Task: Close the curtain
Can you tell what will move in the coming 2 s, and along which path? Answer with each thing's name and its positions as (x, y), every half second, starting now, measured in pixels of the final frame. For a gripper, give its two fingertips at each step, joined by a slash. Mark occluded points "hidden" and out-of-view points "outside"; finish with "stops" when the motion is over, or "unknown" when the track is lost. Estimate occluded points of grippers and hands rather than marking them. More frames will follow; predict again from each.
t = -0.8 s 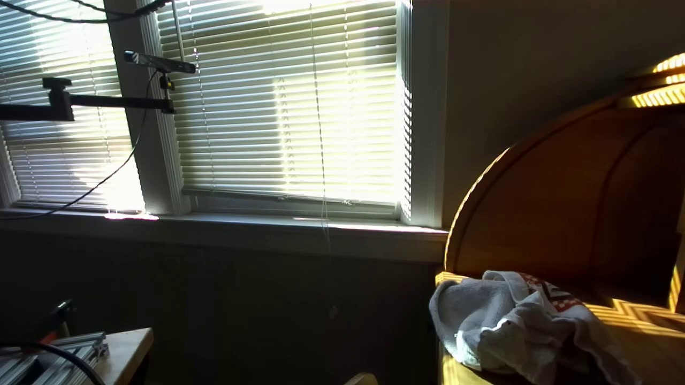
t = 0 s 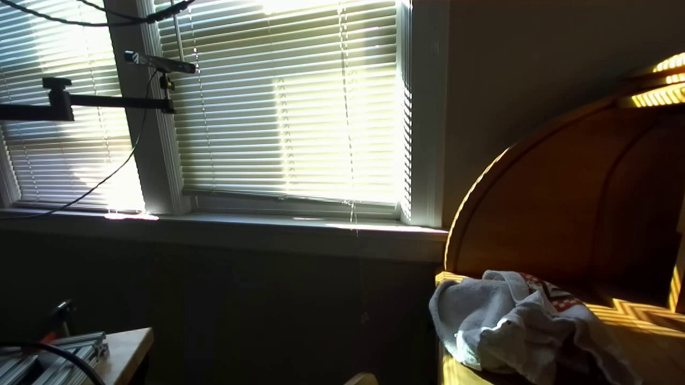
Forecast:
gripper: outside outside outside outside (287, 22)/(279, 24)

